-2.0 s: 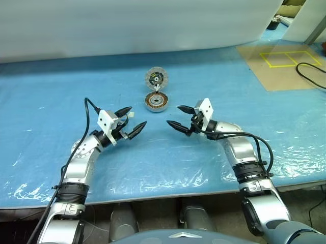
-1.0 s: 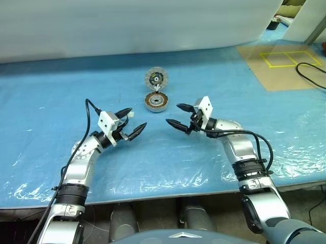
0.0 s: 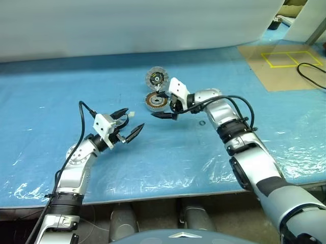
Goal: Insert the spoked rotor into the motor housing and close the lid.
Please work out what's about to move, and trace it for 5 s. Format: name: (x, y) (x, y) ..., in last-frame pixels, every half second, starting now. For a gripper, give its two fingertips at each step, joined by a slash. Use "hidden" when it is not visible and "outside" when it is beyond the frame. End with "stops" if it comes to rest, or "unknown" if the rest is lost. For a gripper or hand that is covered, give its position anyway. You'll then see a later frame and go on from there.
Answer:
motor housing with copper coils: (156, 102) (156, 102) (156, 102) (156, 102) (156, 102) (156, 102) (156, 102) (157, 103) (156, 106) (155, 112) (157, 126)
round finned motor lid: (156, 78) (156, 78) (156, 78) (156, 78) (156, 78) (156, 78) (156, 78) (154, 79) (152, 83) (150, 89) (150, 102)
left gripper: (128, 109)/(145, 123) (126, 110)/(143, 124) (125, 111)/(142, 124) (124, 112)/(141, 125) (123, 113)/(141, 125) (123, 113)/(141, 126) (123, 113)/(141, 126) (124, 113)/(142, 125) (126, 111)/(143, 124) (130, 109)/(146, 123) (130, 111)/(146, 126)
right gripper: (156, 95)/(151, 114) (156, 98)/(154, 114) (155, 100)/(154, 114) (153, 100)/(152, 115) (152, 101)/(149, 115) (152, 101)/(149, 114) (152, 101)/(149, 112) (154, 105)/(151, 111) (155, 108)/(153, 114) (156, 113)/(154, 120) (157, 127)/(155, 135)

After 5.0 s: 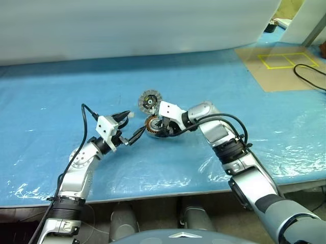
motor housing with copper coils: (157, 126) (157, 130) (158, 130) (161, 133) stops
round finned motor lid: (150, 102) (152, 105) (154, 105) (157, 107) stops
small metal bearing: hidden hidden hidden hidden hidden hidden hidden (202, 124) (202, 124) (193, 121) (168, 110)
left gripper: (130, 111)/(146, 126) (132, 114)/(147, 130) (131, 123)/(145, 138) (131, 126)/(145, 141) (132, 126)/(146, 141) (135, 126)/(148, 142) (138, 126)/(150, 143) stops
right gripper: (157, 127)/(155, 135) (157, 129)/(154, 138) (158, 129)/(154, 139) (160, 131)/(157, 142) (160, 130)/(154, 145) (169, 120)/(161, 133) (193, 119)/(182, 128) (210, 117)/(197, 124) (206, 120)/(197, 125) (194, 119)/(189, 122) (169, 108)/(166, 113)

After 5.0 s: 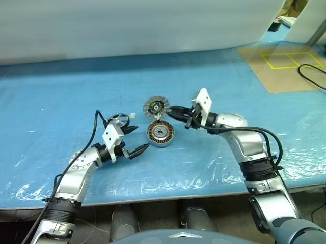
small metal bearing: (168, 110) (156, 132) (158, 132) (159, 131) (159, 131) (158, 131) (159, 131) (159, 131) (159, 131) (158, 132) hidden
right gripper: (169, 108)/(166, 113) (155, 131)/(153, 134) (158, 130)/(156, 133) (158, 129)/(157, 132) (158, 128)/(157, 132) (158, 129)/(156, 132) (158, 128)/(157, 132) (158, 126)/(157, 129) (157, 126)/(155, 129) (155, 130)/(154, 132) (151, 130)/(150, 133)

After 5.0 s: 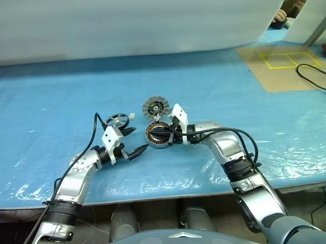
left gripper: (136, 128)/(149, 144) (130, 131)/(144, 144) (127, 134)/(142, 145) (127, 133)/(142, 143) (127, 131)/(143, 141) (128, 129)/(144, 140) (129, 128)/(144, 139) (131, 128)/(146, 141) (132, 128)/(146, 142) stops

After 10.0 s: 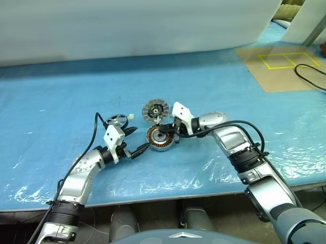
left gripper: (138, 128)/(151, 143) (132, 130)/(146, 142) (124, 133)/(140, 140) (120, 134)/(135, 135) (124, 131)/(130, 128) (112, 138)/(115, 135) (104, 127)/(106, 128) (101, 117)/(105, 125) (101, 110)/(104, 123) (111, 106)/(112, 121) (118, 108)/(119, 124)
right gripper: (159, 128)/(158, 130) (159, 126)/(158, 129) (158, 124)/(157, 126) (158, 124)/(157, 126) (159, 126)/(158, 128) (161, 126)/(160, 128) (156, 126)/(155, 128) (151, 126)/(150, 128) (144, 128)/(144, 130) (146, 130)/(146, 132) (150, 130)/(150, 132)

